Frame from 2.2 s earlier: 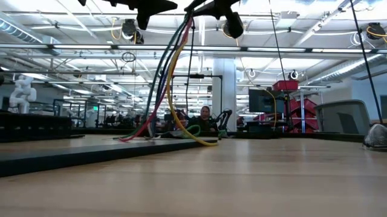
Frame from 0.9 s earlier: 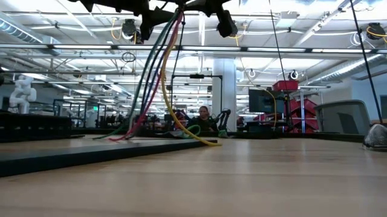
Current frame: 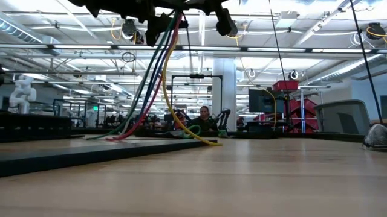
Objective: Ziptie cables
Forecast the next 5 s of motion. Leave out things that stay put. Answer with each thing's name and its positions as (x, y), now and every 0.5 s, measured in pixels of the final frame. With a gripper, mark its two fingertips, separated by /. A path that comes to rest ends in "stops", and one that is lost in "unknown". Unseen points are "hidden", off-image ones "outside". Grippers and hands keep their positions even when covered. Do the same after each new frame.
multicolored cable bundle: (157, 83) (156, 84) (158, 85) (161, 86) (162, 87) (165, 97) (172, 126) (184, 138) stops
black zip tie: (189, 42) (184, 53) (182, 61) (183, 66) (183, 67) (187, 75) (204, 103) (230, 136) stops
robot's left gripper: (188, 25)/(189, 10) (187, 15)/(188, 5) (188, 21)/(189, 12) (185, 32)/(187, 24) (186, 29)/(187, 20) (174, 19)/(175, 5) (142, 21)/(144, 9) (140, 26)/(142, 16) (138, 32)/(140, 22) (138, 40)/(140, 31) (142, 47)/(143, 37)
robot's right gripper: (179, 3)/(180, 5) (179, 2)/(180, 5) (179, 4)/(180, 6) outside outside (180, 7)/(181, 9) (198, 59)/(199, 61) (208, 119)/(224, 122) (224, 114)/(237, 117) (199, 107)/(215, 115) (216, 150)/(233, 152)

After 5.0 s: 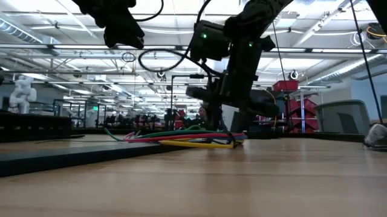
multicolored cable bundle: (184, 138) (186, 138) (186, 138) (186, 138) (189, 139) (192, 139) (195, 140) (208, 141) (272, 148) (305, 149) (305, 150)
black zip tie: (230, 136) (232, 136) (231, 136) (231, 136) (232, 137) (233, 137) (233, 137) (245, 139) (302, 148) (342, 148) (342, 148)
long flat black bar: (112, 153) (112, 153) (112, 153) (112, 153) (112, 153) (112, 153) (112, 153) (114, 154) (129, 160) (151, 167) (151, 167)
thin black zip tie: (79, 141) (79, 141) (79, 141) (79, 141) (79, 141) (80, 141) (80, 141) (92, 141) (142, 144) (166, 147) (167, 147)
robot's left gripper: (142, 47)/(143, 37) (142, 47)/(144, 36) (148, 37)/(150, 26) (146, 26)/(147, 15) (146, 28)/(147, 17) (145, 29)/(147, 19) (145, 29)/(147, 18) (145, 29)/(146, 18) (143, 31)/(145, 20) stops
robot's right gripper: (216, 150)/(233, 152) (230, 161)/(235, 161) (208, 135)/(208, 135) (233, 86)/(233, 86) (228, 120)/(228, 120) (301, 141)/(301, 141) (253, 107)/(253, 107) (244, 138)/(244, 138) (366, 157)/(366, 157) (244, 84)/(244, 84) (231, 124)/(231, 124)

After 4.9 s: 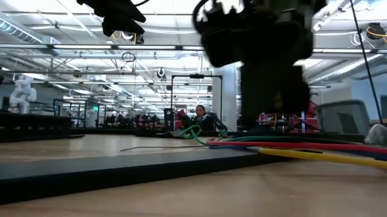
multicolored cable bundle: (305, 149) (305, 151) (254, 144) (219, 142) (219, 142) (219, 142) (219, 142) (219, 142) (219, 142) (220, 142) (221, 132)
black zip tie: (342, 148) (342, 148) (236, 141) (203, 137) (203, 137) (203, 137) (203, 137) (203, 137) (203, 137) (207, 137) (229, 114)
long flat black bar: (151, 167) (151, 165) (160, 139) stops
robot's left gripper: (143, 32)/(145, 21) (141, 35)/(143, 25) (140, 38)/(142, 29) (141, 37)/(144, 27) (165, 77)/(165, 70) (165, 75)/(165, 68) (164, 76)/(165, 69) (157, 81)/(157, 75) (157, 81)/(157, 75) (157, 81)/(157, 75) (171, 69)/(171, 63)
robot's right gripper: (249, 113)/(249, 113) (210, 167)/(210, 167) (161, 134)/(161, 134) (175, 63)/(175, 63) (266, 92)/(266, 95) (252, 133)/(250, 131) (214, 120)/(217, 120) (213, 129)/(211, 126) (217, 148)/(212, 145) (226, 155)/(226, 155) (200, 106)/(200, 106)

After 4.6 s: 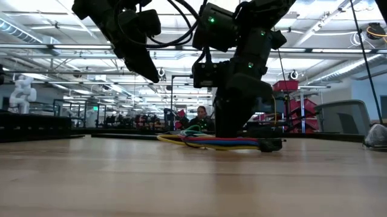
multicolored cable bundle: (220, 142) (221, 129) (223, 116) (219, 112) (216, 112) (214, 112) (211, 113) (209, 116) (210, 116) (206, 117) (206, 117)
black zip tie: (209, 137) (234, 108) (260, 79) (254, 75) (250, 74) (246, 75) (243, 75) (240, 75) (239, 75) (236, 74) (235, 73)
robot's left gripper: (157, 81)/(157, 75) (174, 66)/(175, 59) (188, 51)/(190, 41) (206, 87)/(208, 71) (212, 88)/(215, 72) (210, 96)/(215, 82) (209, 107)/(215, 95) (211, 94)/(216, 78) (207, 96)/(212, 84) (205, 104)/(212, 94) (209, 99)/(212, 94)
robot's right gripper: (226, 152)/(226, 152) (191, 88)/(191, 88) (243, 96)/(243, 96) (231, 91)/(231, 91) (228, 91)/(228, 91) (221, 90)/(221, 90) (220, 90)/(220, 90) (218, 91)/(218, 91) (216, 90)/(216, 90) (212, 89)/(212, 89) (211, 88)/(211, 88)

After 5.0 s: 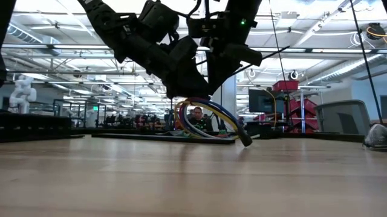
multicolored cable bundle: (206, 117) (202, 120) (199, 123) (197, 124) (201, 119) (200, 119) (202, 117) (204, 115) (204, 115) (203, 115) (200, 120)
black zip tie: (235, 73) (232, 77) (228, 81) (225, 81) (226, 71) (226, 72) (228, 68) (230, 64) (228, 64) (226, 65) (223, 74)
robot's left gripper: (209, 99)/(212, 94) (210, 98)/(210, 98) (198, 111)/(198, 111) (197, 111)/(197, 111) (208, 97)/(208, 97) (201, 104)/(201, 104) (208, 98)/(208, 98) (209, 93)/(209, 93) (207, 94)/(207, 94) (206, 94)/(206, 94) (203, 102)/(203, 102)
robot's right gripper: (211, 88)/(211, 88) (212, 90)/(212, 90) (216, 92)/(216, 92) (219, 93)/(219, 93) (210, 92)/(209, 91) (209, 92)/(209, 91) (206, 91)/(206, 90) (212, 94)/(211, 93) (212, 95)/(211, 93) (207, 93)/(207, 92) (204, 91)/(203, 90)

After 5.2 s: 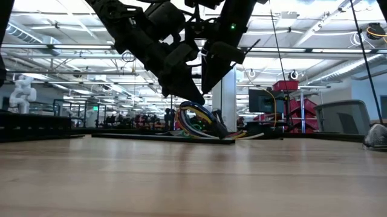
multicolored cable bundle: (200, 120) (202, 118) (201, 118) (204, 122) (203, 122) (225, 125) (229, 127) (223, 126) (218, 124) (214, 122) (210, 122)
black zip tie: (223, 75) (232, 65) (235, 68) (230, 67) (226, 65) (237, 73) (243, 77) (239, 74) (235, 73) (234, 72) (231, 70)
robot's left gripper: (203, 102)/(203, 102) (206, 99)/(206, 99) (205, 100)/(205, 100) (197, 109)/(199, 108) (202, 96)/(204, 94) (200, 94)/(202, 93) (206, 87)/(208, 85) (199, 101)/(201, 99) (206, 99)/(208, 96) (198, 94)/(200, 90) (201, 94)/(204, 91)
robot's right gripper: (205, 91)/(205, 90) (206, 92)/(206, 92) (208, 93)/(208, 93) (207, 91)/(207, 91) (203, 89)/(203, 89) (227, 99)/(227, 99) (221, 95)/(221, 95) (213, 93)/(213, 93) (210, 91)/(210, 91) (211, 91)/(211, 91) (206, 89)/(206, 89)

